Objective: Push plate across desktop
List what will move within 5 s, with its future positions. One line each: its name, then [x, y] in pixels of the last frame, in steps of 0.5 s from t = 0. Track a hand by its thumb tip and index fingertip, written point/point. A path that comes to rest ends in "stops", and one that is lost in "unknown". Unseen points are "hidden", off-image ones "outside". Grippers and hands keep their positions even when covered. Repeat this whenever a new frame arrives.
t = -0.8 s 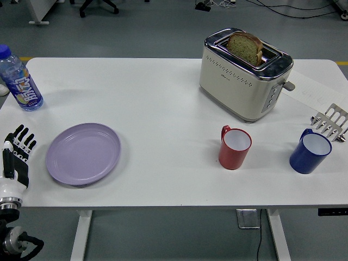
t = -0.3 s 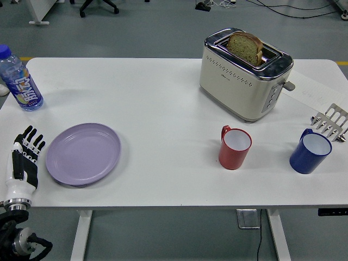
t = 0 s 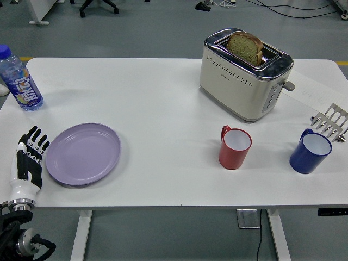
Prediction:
purple plate: [83, 154] [84, 154] [88, 155] [97, 155] [108, 155] [119, 154] [128, 153] [139, 155] [150, 156] [159, 159] [168, 161]
black and white robot hand: [25, 135]/[36, 127] [31, 135]/[42, 126] [38, 135]/[49, 126] [48, 134]/[58, 125] [58, 132]/[68, 122] [68, 130]/[77, 120] [77, 129]/[86, 120] [89, 130]/[98, 120] [101, 132]/[110, 122] [111, 133]/[121, 124] [120, 133]/[130, 123]

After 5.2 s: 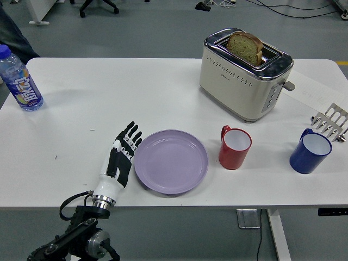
black and white robot hand: [123, 132]/[133, 122] [121, 129]/[131, 120] [92, 121]/[102, 113] [57, 121]/[70, 113] [30, 123]/[44, 115] [16, 126]/[30, 118] [11, 128]/[25, 120] [9, 128]/[23, 120] [7, 127]/[21, 119] [5, 128]/[22, 119] [6, 129]/[24, 120]

